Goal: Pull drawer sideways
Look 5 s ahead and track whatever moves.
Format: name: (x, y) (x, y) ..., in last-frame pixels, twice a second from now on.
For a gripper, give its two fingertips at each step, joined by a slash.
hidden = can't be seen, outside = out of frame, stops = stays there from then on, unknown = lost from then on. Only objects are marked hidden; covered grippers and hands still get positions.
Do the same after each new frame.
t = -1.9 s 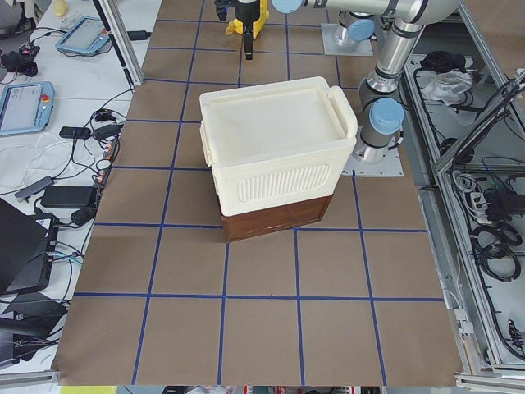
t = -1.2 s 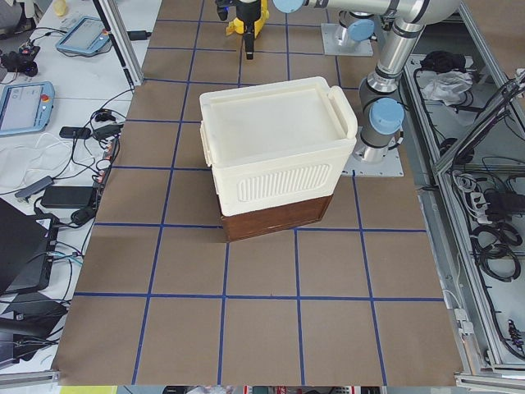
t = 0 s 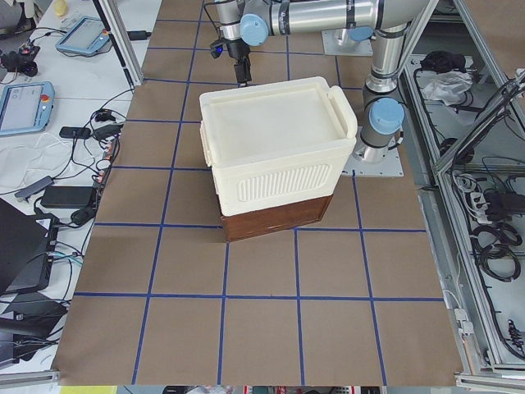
black two-finger gripper: (243, 92)/(248, 89) (244, 103)/(250, 100) (245, 114)/(253, 112) (245, 123)/(255, 122) (245, 128)/(255, 126) (244, 132)/(254, 130) (245, 135)/(254, 133) stops

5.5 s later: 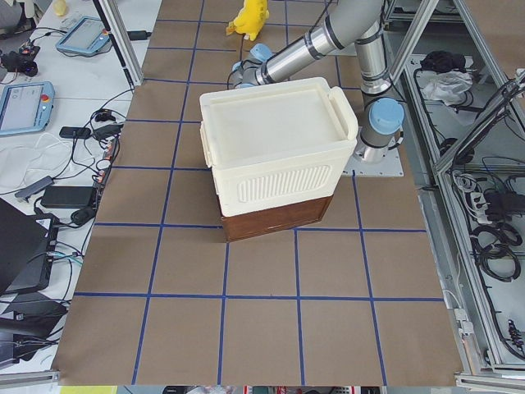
black two-finger gripper: (246, 136)/(253, 135) (246, 133)/(253, 132) (246, 130)/(253, 129) (246, 127)/(253, 126) (246, 125)/(253, 123) (246, 122)/(253, 120) (246, 119)/(253, 117) (246, 117)/(253, 115) (246, 116)/(253, 114) (246, 116)/(254, 114) (245, 111)/(253, 109)

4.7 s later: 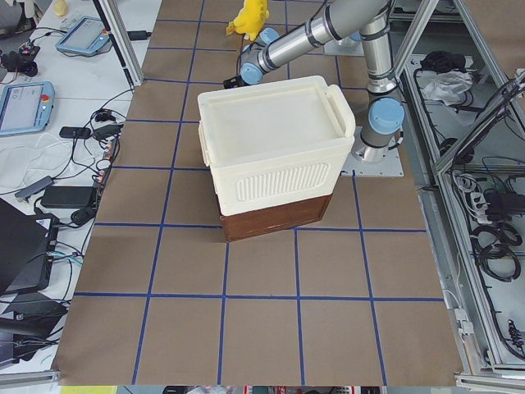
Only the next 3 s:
black two-finger gripper: (245, 116)/(254, 114) (244, 108)/(252, 106) (243, 100)/(251, 98) (250, 90)/(255, 86) (259, 79)/(260, 74) (264, 69)/(263, 64) (260, 65)/(259, 60)

